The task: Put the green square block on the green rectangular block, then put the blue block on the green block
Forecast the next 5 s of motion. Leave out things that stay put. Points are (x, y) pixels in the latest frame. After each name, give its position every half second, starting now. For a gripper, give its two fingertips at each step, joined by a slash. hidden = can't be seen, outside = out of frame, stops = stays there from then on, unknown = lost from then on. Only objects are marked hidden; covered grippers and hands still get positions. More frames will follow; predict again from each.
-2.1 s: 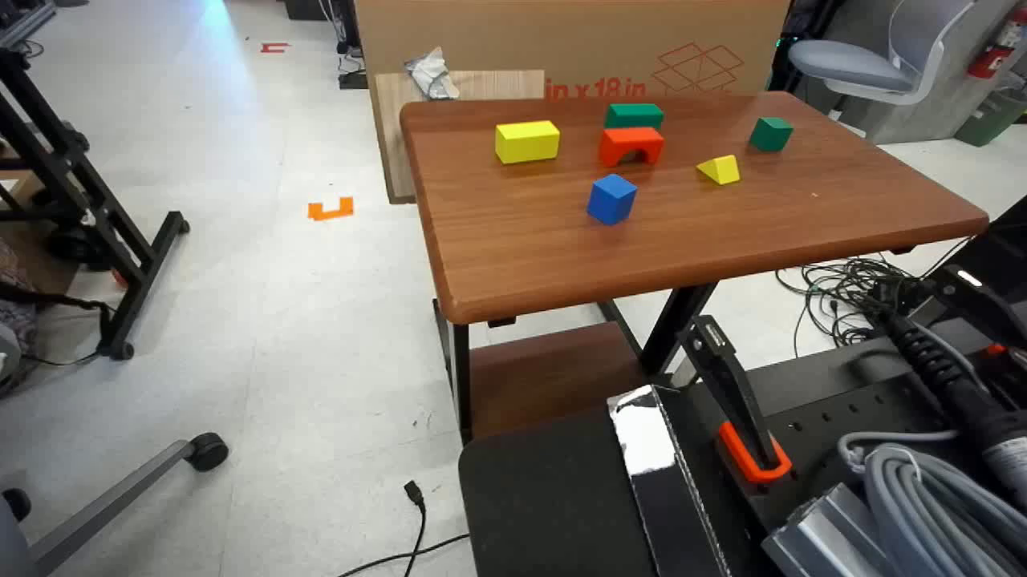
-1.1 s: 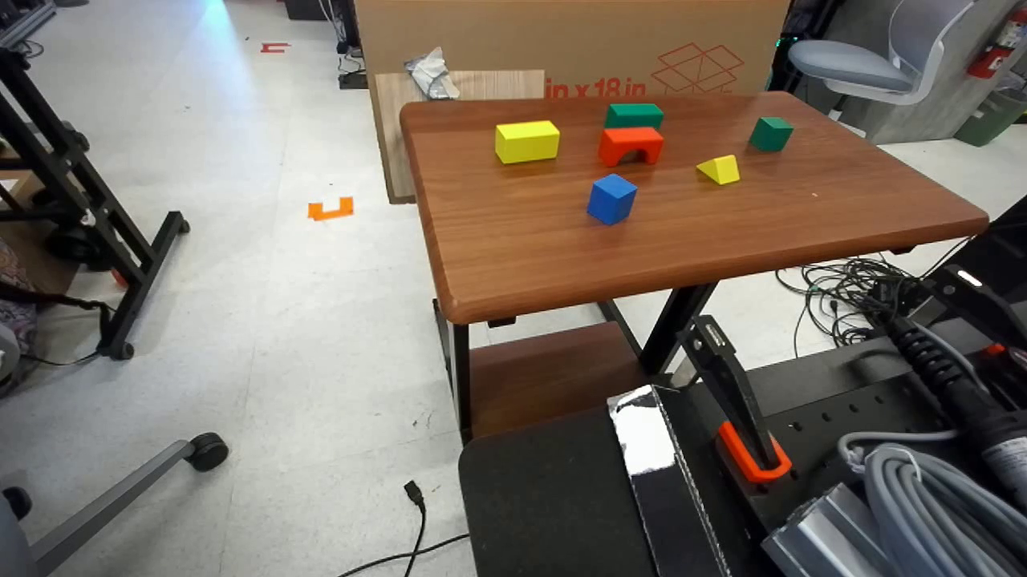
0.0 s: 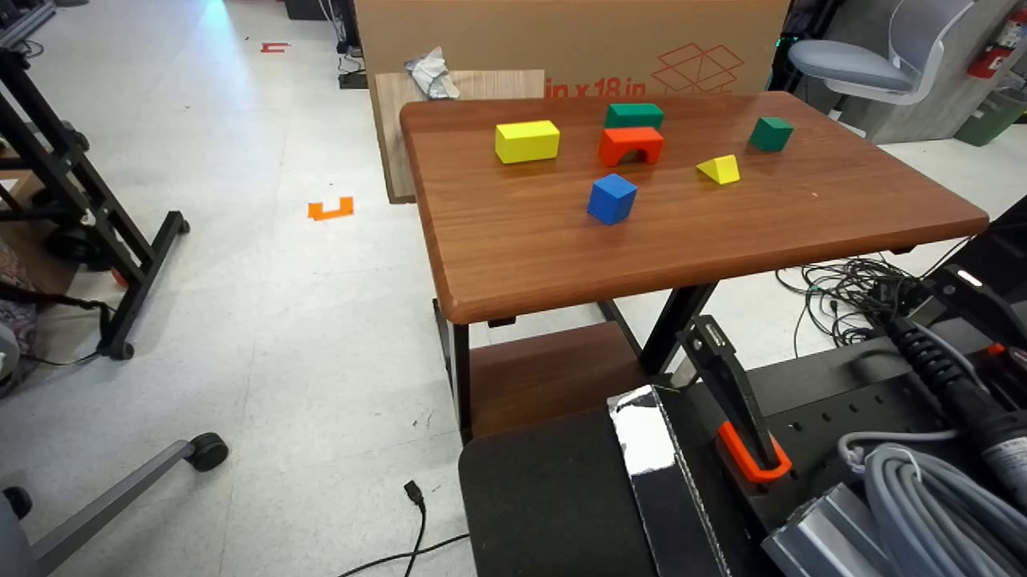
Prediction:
green cube block: (770, 135) (770, 135) (770, 135) (770, 135) (770, 135) (765, 127) (751, 104) (723, 78) (681, 50) (655, 46) (648, 68)
gripper: outside (981, 1)/(883, 3) (893, 83)/(810, 87) (849, 108)/(775, 113) (818, 122)/(749, 128) (788, 143)/(735, 148) (760, 128)/(736, 128) (738, 61)/(711, 58) (683, 37)/(656, 34) (666, 53)/(640, 53) (659, 72)/(634, 75)

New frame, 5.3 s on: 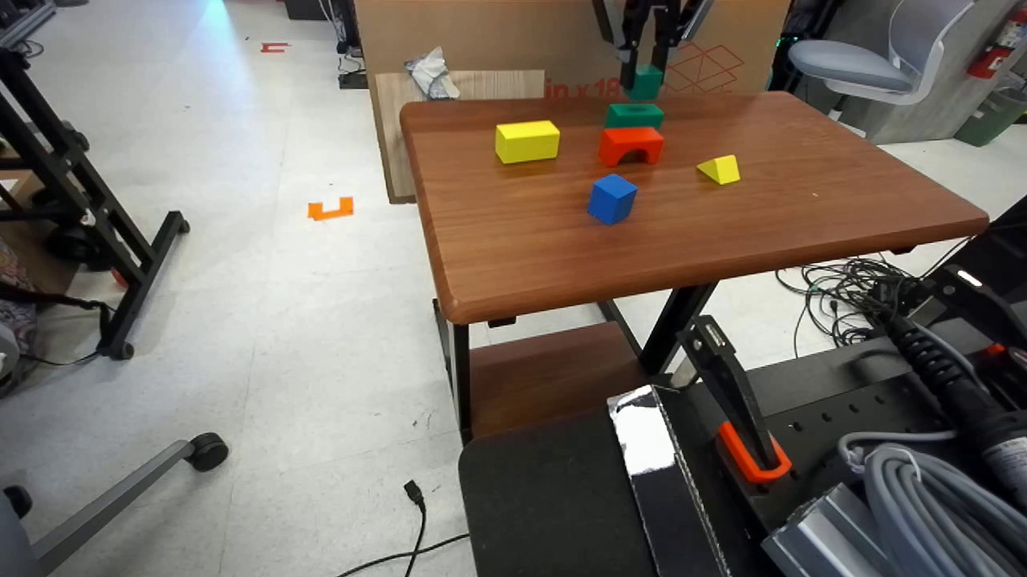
gripper: (653, 86)/(629, 89) (654, 90)/(630, 93) (656, 100)/(628, 103) (683, 85)/(620, 93) outside/(679, 1) outside outside/(721, 9) (774, 60)/(698, 82) (704, 115)/(632, 140) (690, 158)/(624, 189) (679, 174)/(617, 208)

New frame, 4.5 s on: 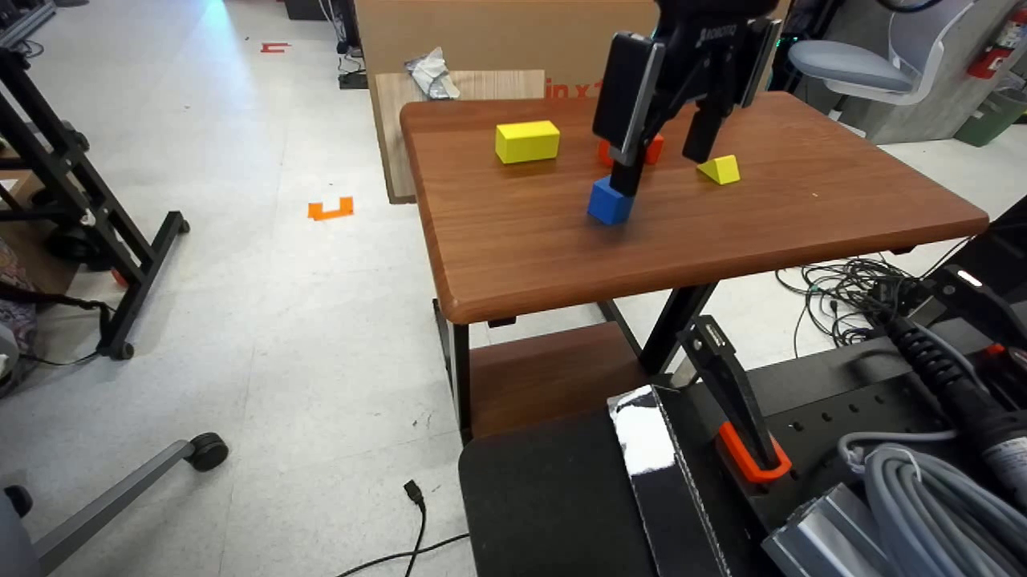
blue cube block: (611, 199) (611, 199) (611, 199) (611, 197) (616, 167) (663, 79) (669, 37) (656, 40) (650, 54) (650, 66) (648, 69)
gripper: (690, 160)/(625, 191) (677, 174)/(615, 208) (665, 177)/(602, 208) (650, 204)/(613, 223) (634, 178)/(611, 188) (690, 83)/(663, 85) (700, 32)/(669, 31) (674, 49)/(645, 48) (665, 65)/(637, 64) (670, 73)/(642, 73) (667, 75)/(640, 76)

